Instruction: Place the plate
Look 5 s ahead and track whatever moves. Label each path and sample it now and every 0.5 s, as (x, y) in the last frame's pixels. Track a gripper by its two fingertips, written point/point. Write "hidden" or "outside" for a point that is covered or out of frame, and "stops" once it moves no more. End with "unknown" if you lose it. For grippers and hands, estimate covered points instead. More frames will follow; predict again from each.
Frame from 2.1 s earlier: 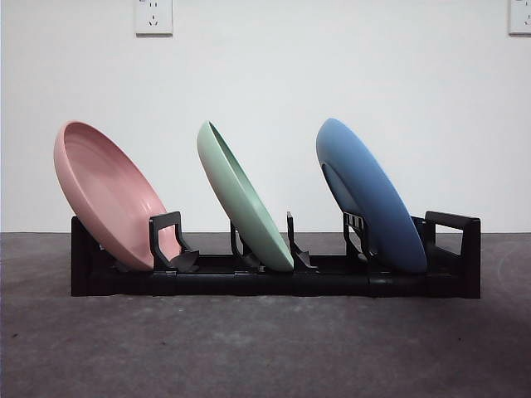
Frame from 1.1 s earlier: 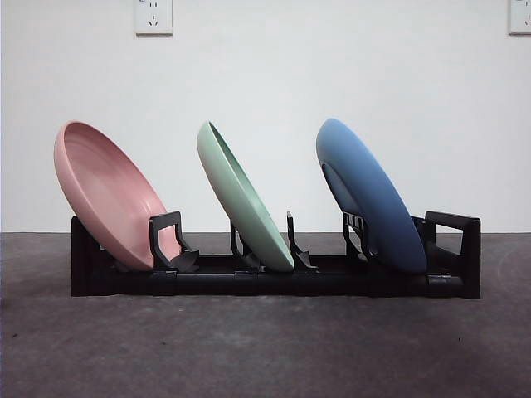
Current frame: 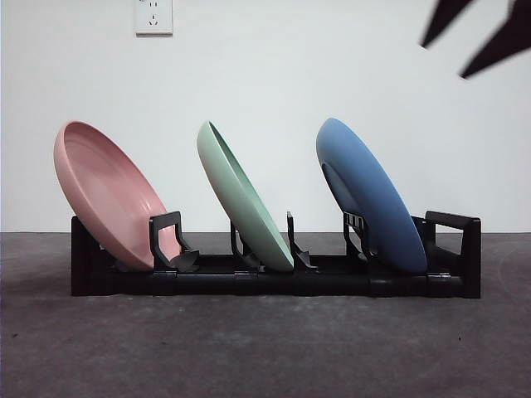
blue plate: (372, 196) (372, 196) (372, 196) (360, 157) (342, 95) (380, 15) (375, 54) (310, 194) (289, 311) (272, 333) (266, 337)
right gripper: (423, 46)/(462, 77) (314, 86)/(349, 107) (314, 124)/(333, 130) (312, 93)/(320, 92) (298, 28)/(306, 27) outside outside (281, 206)/(292, 194) (247, 349)/(260, 333) (213, 372)/(234, 356) (172, 211)/(215, 206)

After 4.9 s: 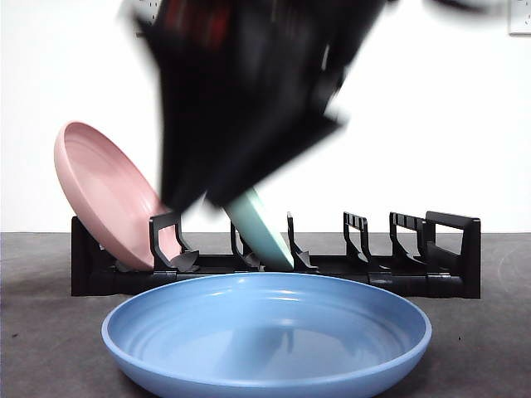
pink plate: (117, 196) (117, 196) (117, 196) (113, 191) (90, 148) (73, 90) (75, 69) (76, 78) (92, 169) (161, 211) (235, 298)
left gripper: outside (20, 47)/(63, 33) (54, 136)/(94, 133) (66, 129)/(80, 129) (45, 86)/(54, 88) (16, 30)/(24, 32) (4, 12)/(10, 8) (1, 23)/(2, 14) (0, 125)/(0, 113) (51, 188)/(61, 177) (107, 265)/(118, 258)

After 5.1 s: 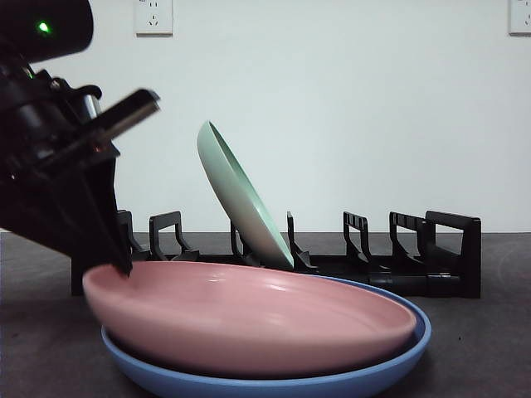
green plate: (244, 197) (244, 197) (244, 197) (244, 197) (244, 195) (244, 193) (216, 95) (169, 16) (192, 3) (329, 32) (341, 156)
left gripper: (118, 281)/(129, 275) (92, 286)/(161, 264) outside outside outside outside outside outside outside outside outside
right gripper: outside outside (287, 38)/(318, 61) (227, 77)/(256, 96) (194, 112)/(216, 122) (196, 133)/(206, 133) outside outside outside outside (263, 202)/(275, 187)

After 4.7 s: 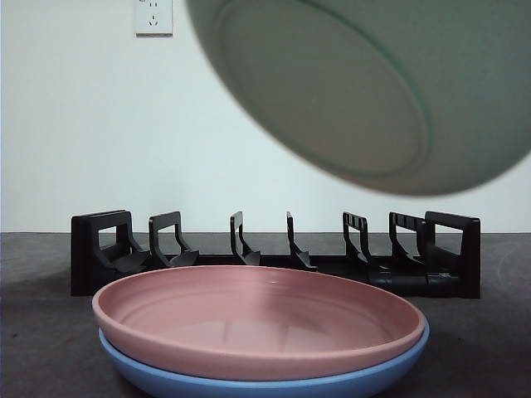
green plate: (369, 54) (323, 218) (279, 248) (263, 287) (266, 307) stops
right gripper: outside (262, 203)/(275, 188) (222, 249)/(234, 235) (172, 210)/(200, 198) (286, 120)/(317, 117) (406, 79)/(435, 88) (413, 79)/(418, 83) (413, 79)/(418, 83) (413, 78)/(418, 82) (422, 73)/(427, 77) (446, 60)/(451, 63)

